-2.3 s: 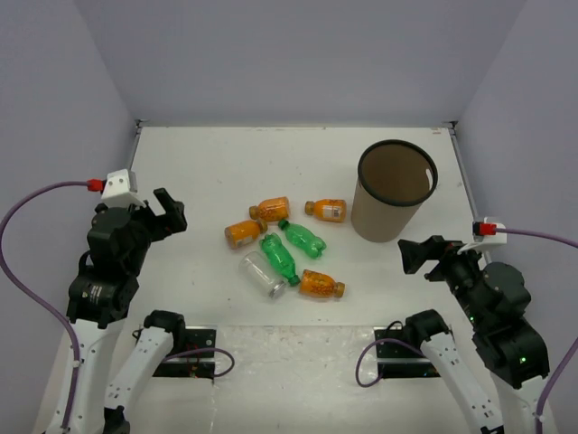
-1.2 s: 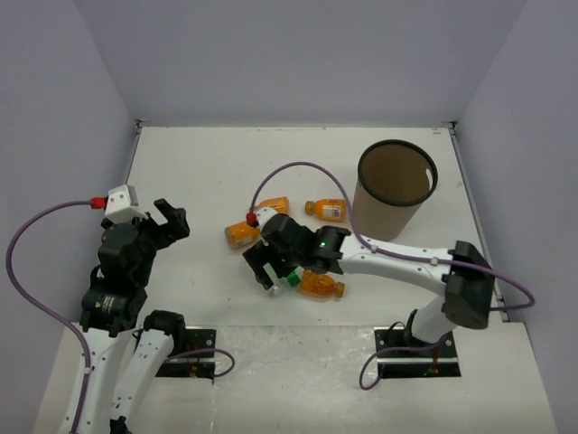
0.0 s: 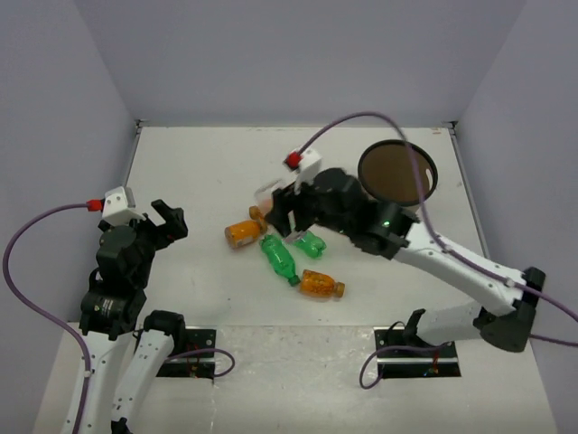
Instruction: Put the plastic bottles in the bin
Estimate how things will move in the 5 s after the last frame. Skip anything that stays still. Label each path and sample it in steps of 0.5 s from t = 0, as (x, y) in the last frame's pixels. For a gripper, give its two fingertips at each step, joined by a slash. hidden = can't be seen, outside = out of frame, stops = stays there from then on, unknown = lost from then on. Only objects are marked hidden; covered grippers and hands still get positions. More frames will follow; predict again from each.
clear plastic bottle: (281, 210) (380, 176) hidden hidden hidden hidden hidden hidden hidden hidden hidden
orange bottle: (321, 285) (321, 285) (321, 285) (321, 285) (322, 287) (322, 253) (379, 180) (397, 191) hidden hidden hidden
robot's left gripper: (147, 221)/(180, 209) (153, 219)/(186, 208) (156, 219)/(189, 209) (157, 219)/(191, 209) (160, 218)/(193, 209) (161, 217)/(194, 208) (162, 217)/(195, 209) (196, 201)/(230, 202) (232, 211)/(258, 231) (227, 218)/(250, 238) (232, 228)/(248, 241)
robot's right gripper: (268, 216)/(289, 202) (399, 148)/(430, 153) (347, 176)/(383, 167) (306, 296)/(325, 270) (312, 297)/(325, 275) (319, 271)/(327, 260) (394, 158)/(410, 155) (383, 156)/(423, 153) (379, 183)/(416, 177) (373, 189)/(409, 179) (370, 192)/(404, 180)

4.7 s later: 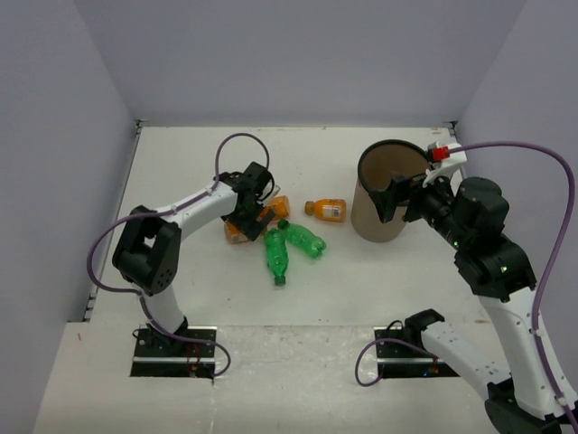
orange bottle: (244, 230) (243, 232) (246, 231) (258, 217) (292, 213) (309, 210) (394, 161) (397, 189) stops
orange bottle: (271, 209) (273, 207) (274, 205) (274, 205) (274, 205) (274, 205) (274, 205) (274, 205) (274, 205) (273, 203) (279, 197)
robot's left gripper: (228, 221)/(250, 239) (234, 230)/(248, 242) (231, 233)/(246, 245) (253, 204)/(269, 214) (287, 217)/(296, 233) (286, 211)/(302, 237) (241, 204)/(271, 209) (247, 207)/(274, 187) (266, 213)/(286, 189) (271, 219)/(284, 200) (270, 196)/(284, 183)
robot's right gripper: (371, 191)/(406, 180) (369, 192)/(403, 180) (367, 191)/(401, 179) (332, 204)/(350, 189) (292, 208)/(312, 198) (298, 205)/(308, 199) (405, 141)/(422, 143) (402, 142)/(442, 151) (395, 161)/(434, 166) (387, 169)/(425, 171) (371, 173)/(405, 171)

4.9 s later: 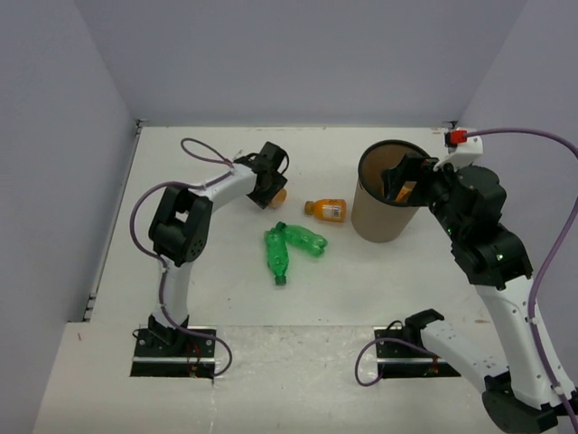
orange bottle: (270, 193) (307, 206) (307, 214) (308, 222) (337, 213) (374, 199) (396, 194) hidden hidden (398, 195) (398, 195)
green bottle: (276, 255) (276, 255) (276, 255) (276, 255) (276, 255) (276, 255) (274, 256) (265, 258) (259, 251) (272, 259) (280, 256)
robot's left gripper: (268, 203)/(280, 189) (306, 202)/(317, 216) (310, 220)/(314, 242) (312, 218)/(315, 241) (274, 201)/(298, 214) (246, 233)/(277, 225) (254, 260)/(285, 258) (266, 252)/(283, 251) (247, 246)/(265, 246) (272, 248)/(282, 262) (272, 246)/(287, 267)
robot's right gripper: (383, 170)/(420, 171) (321, 184)/(344, 176) (305, 201)/(324, 192) (309, 212)/(318, 207) (369, 158)/(384, 157) (395, 153)/(434, 160) (393, 164)/(431, 170) (369, 181)/(403, 181) (317, 207)/(338, 198) (263, 250)/(281, 236) (267, 249)/(278, 239)

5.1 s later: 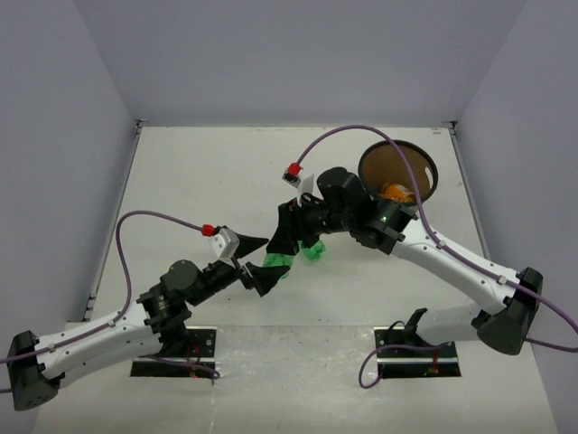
green bottle: (281, 255) (335, 207) (402, 167) (377, 183) (377, 183) (377, 183) hidden hidden (377, 183) stops
green bottle: (304, 239) (304, 239) (304, 239) (305, 239) (305, 237) (299, 233) (279, 236) (285, 248) (295, 241) (380, 162) (395, 163)
robot's left gripper: (269, 240)/(288, 265) (256, 228)/(282, 246) (266, 229)/(298, 227) (285, 246)/(316, 233) (299, 246)/(324, 233) (292, 243)/(307, 236) (268, 249)/(281, 256) (283, 252)/(293, 266) (281, 242)/(300, 268) (253, 229)/(281, 240) (258, 227)/(293, 223)
robot's right gripper: (269, 248)/(281, 238) (340, 171)/(361, 168) (403, 139)/(430, 146) (410, 129)/(449, 140) (398, 153)/(436, 159) (373, 167)/(405, 164) (307, 206)/(326, 199) (279, 243)/(293, 230) (282, 246)/(289, 239) (383, 150)/(398, 151) (393, 150)/(429, 159)

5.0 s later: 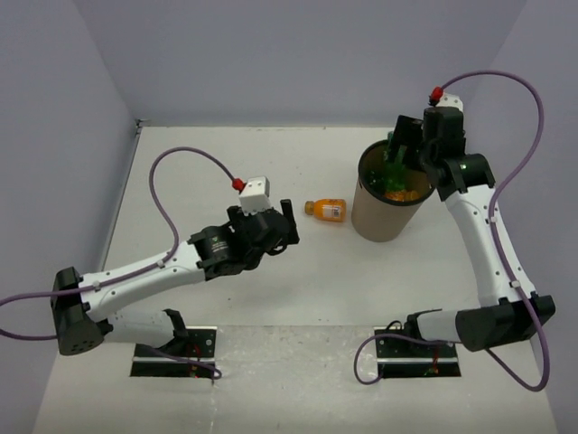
orange bottle with barcode: (327, 210) (327, 210) (327, 210) (328, 210) (329, 211) (320, 226) (307, 245) (294, 263) (335, 228) (381, 188) (391, 171)
green bottle: (395, 163) (394, 172) (394, 176) (396, 176) (397, 176) stops
robot's left gripper: (258, 227)/(293, 223) (289, 226)/(322, 218) (295, 230)/(318, 210) (309, 222)/(326, 198) (322, 220)/(336, 198) (291, 225)/(306, 214) (295, 239)/(302, 259) (297, 249)/(302, 271) (299, 247)/(305, 273) (256, 217)/(284, 233) (210, 224)/(246, 227)
robot's right gripper: (393, 150)/(429, 159) (418, 148)/(457, 158) (396, 179)/(431, 181) (393, 185)/(427, 185) (387, 187)/(420, 185) (378, 193)/(409, 188) (291, 237)/(313, 222) (286, 250)/(306, 236) (285, 250)/(297, 242) (366, 174)/(381, 174) (394, 148)/(408, 152)

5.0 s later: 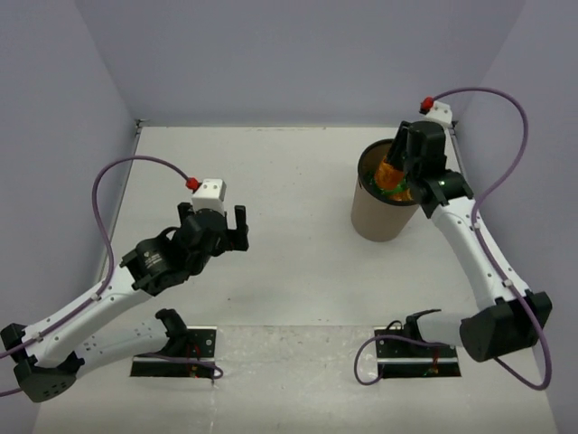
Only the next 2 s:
green bottle: (398, 181) (403, 179) (405, 175) stops
robot's left gripper: (210, 224)/(246, 227) (201, 230)/(237, 232) (182, 221)/(217, 215) (140, 209)/(177, 196) (144, 225)/(181, 214)
robot's right gripper: (394, 148)/(408, 152) (373, 158)/(406, 167) (395, 146)/(431, 155) (413, 214)/(452, 218) (411, 235)/(448, 238)

